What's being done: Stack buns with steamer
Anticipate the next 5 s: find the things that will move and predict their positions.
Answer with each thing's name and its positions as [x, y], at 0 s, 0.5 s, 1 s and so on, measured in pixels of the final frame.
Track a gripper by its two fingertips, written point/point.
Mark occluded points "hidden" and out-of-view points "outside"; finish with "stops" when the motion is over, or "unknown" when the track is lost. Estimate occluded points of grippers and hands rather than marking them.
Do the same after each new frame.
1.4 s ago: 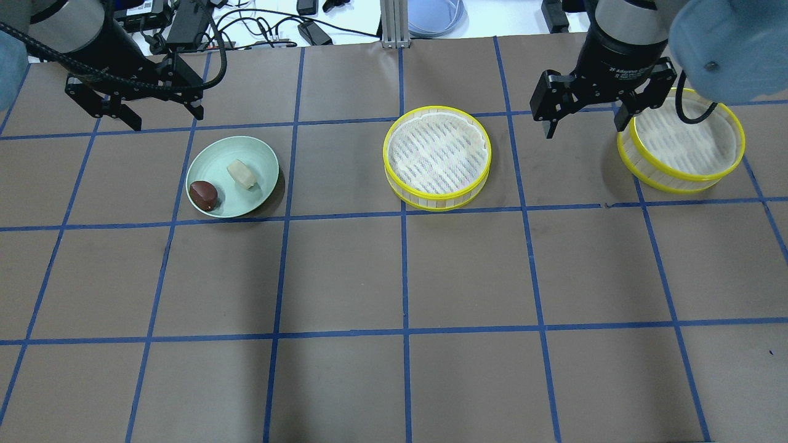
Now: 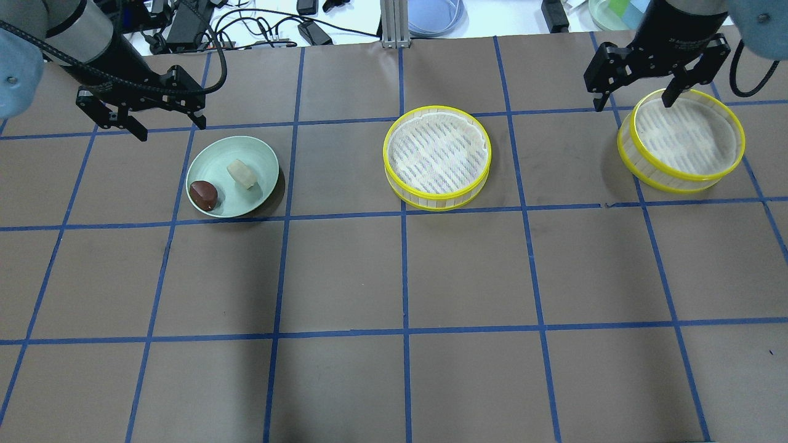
white bun: [241, 174] [242, 174] [243, 175] [242, 177] [238, 166] [268, 132] [322, 108] [366, 120] [410, 131] [439, 139] [436, 139]
yellow-rimmed steamer tray: [681, 140] [681, 140] [681, 140] [681, 140] [681, 140] [681, 140] [683, 141] [688, 141] [693, 142] [688, 136] [660, 117]
robot's left gripper: [151, 138]/[204, 127] [175, 143]/[222, 140] [207, 163]/[245, 165] [222, 176]/[254, 179] [235, 172]/[241, 172] [254, 129]/[258, 127] [342, 103]/[345, 101] [408, 134]/[411, 131] [420, 152]/[427, 146] [390, 132]/[422, 108] [288, 117]/[328, 97]
robot's right gripper: [599, 108]/[662, 104] [634, 95]/[693, 89] [686, 89]/[737, 78] [723, 98]/[767, 85] [733, 106]/[774, 92] [722, 113]/[761, 99] [718, 129]/[750, 118] [726, 134]/[738, 131] [735, 132]/[739, 131] [746, 119]/[751, 118] [712, 103]/[717, 102]

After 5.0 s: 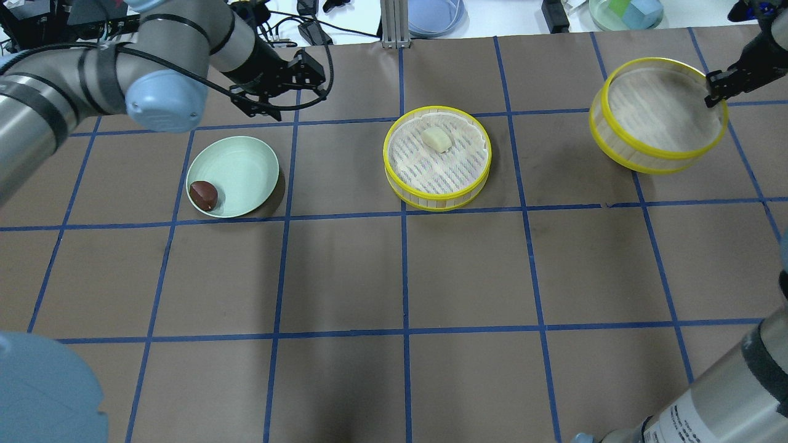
brown bun: [203, 194] [203, 194] [203, 194] [203, 194] [205, 196] [203, 197] [195, 184] [181, 161] [177, 151] [197, 139] [235, 124]
yellow-rimmed steamer tray: [659, 116] [582, 117] [505, 119] [441, 124] [438, 133] [435, 139] stops
robot's left gripper: [280, 118]/[321, 99] [178, 154]/[224, 148] [174, 183]/[217, 179] [185, 191]/[226, 187] [192, 197]/[227, 194] [200, 199]/[210, 198] [196, 187]/[201, 186] [181, 161]/[185, 160] [175, 151]/[180, 150] [192, 139]/[196, 138] [236, 123]/[240, 121]
robot's right gripper: [708, 102]/[713, 101] [629, 95]/[634, 95] [539, 111]/[544, 111] [496, 131]/[501, 132] [493, 142]/[497, 142] stops

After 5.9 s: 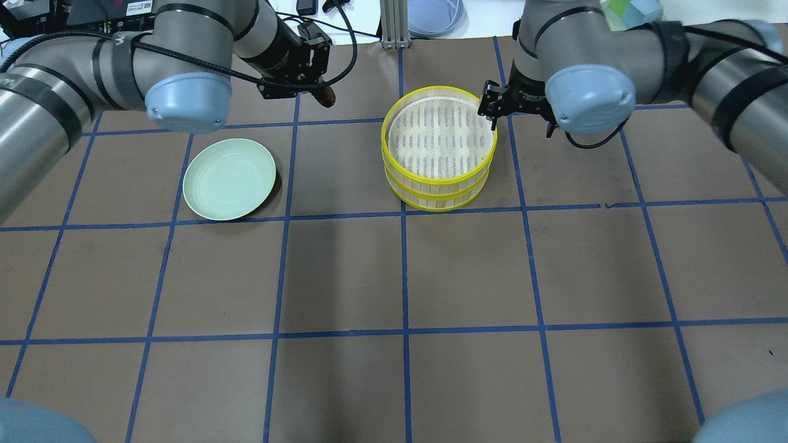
brown bun: [321, 94] [378, 98] [422, 99] [431, 104] [438, 146] [443, 163] stops
robot's left gripper: [321, 93]/[324, 90] [384, 102]/[387, 99] [408, 116]/[424, 97] [404, 125]/[435, 87] [398, 117]/[432, 80] [335, 112]/[376, 87] [232, 133]/[283, 120] [152, 138]/[213, 132] [136, 141]/[201, 134] stops
robot's right gripper: [498, 127]/[548, 134] [529, 142]/[593, 141] [532, 153]/[600, 147] stops

